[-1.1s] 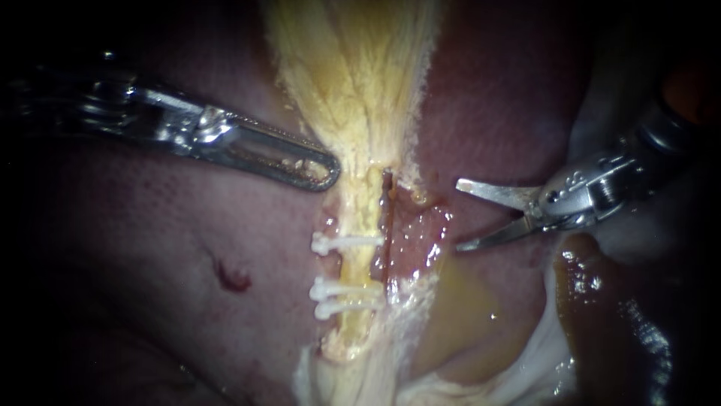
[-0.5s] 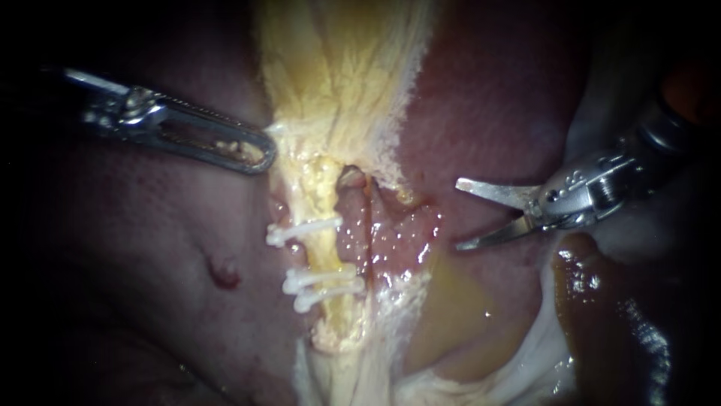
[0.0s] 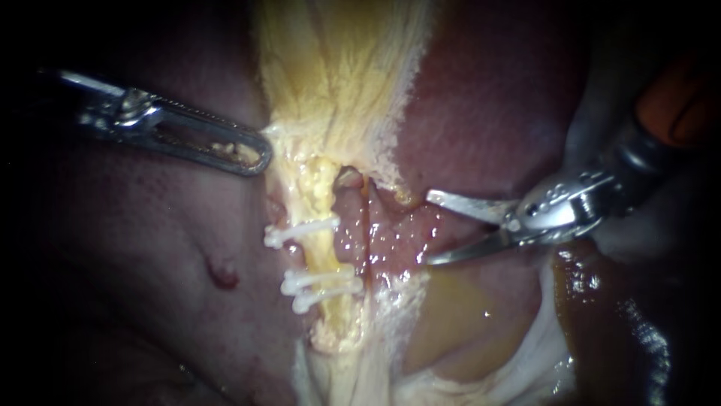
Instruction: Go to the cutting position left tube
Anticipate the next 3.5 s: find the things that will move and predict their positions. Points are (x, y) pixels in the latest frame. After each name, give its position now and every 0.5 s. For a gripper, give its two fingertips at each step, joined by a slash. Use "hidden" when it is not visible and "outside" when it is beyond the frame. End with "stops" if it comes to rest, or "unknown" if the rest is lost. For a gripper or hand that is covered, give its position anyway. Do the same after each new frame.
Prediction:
left gripper: (270, 152)/(268, 159) (276, 155)/(274, 162) (278, 156)/(275, 162) (280, 155)/(277, 162) (283, 155)/(281, 161) stops
right gripper: (428, 195)/(424, 262) (354, 227)/(343, 295) (335, 226)/(317, 296) (318, 236)/(309, 302) (282, 255)/(294, 314) (271, 256)/(284, 315) (261, 257)/(274, 316) (252, 258)/(266, 317)

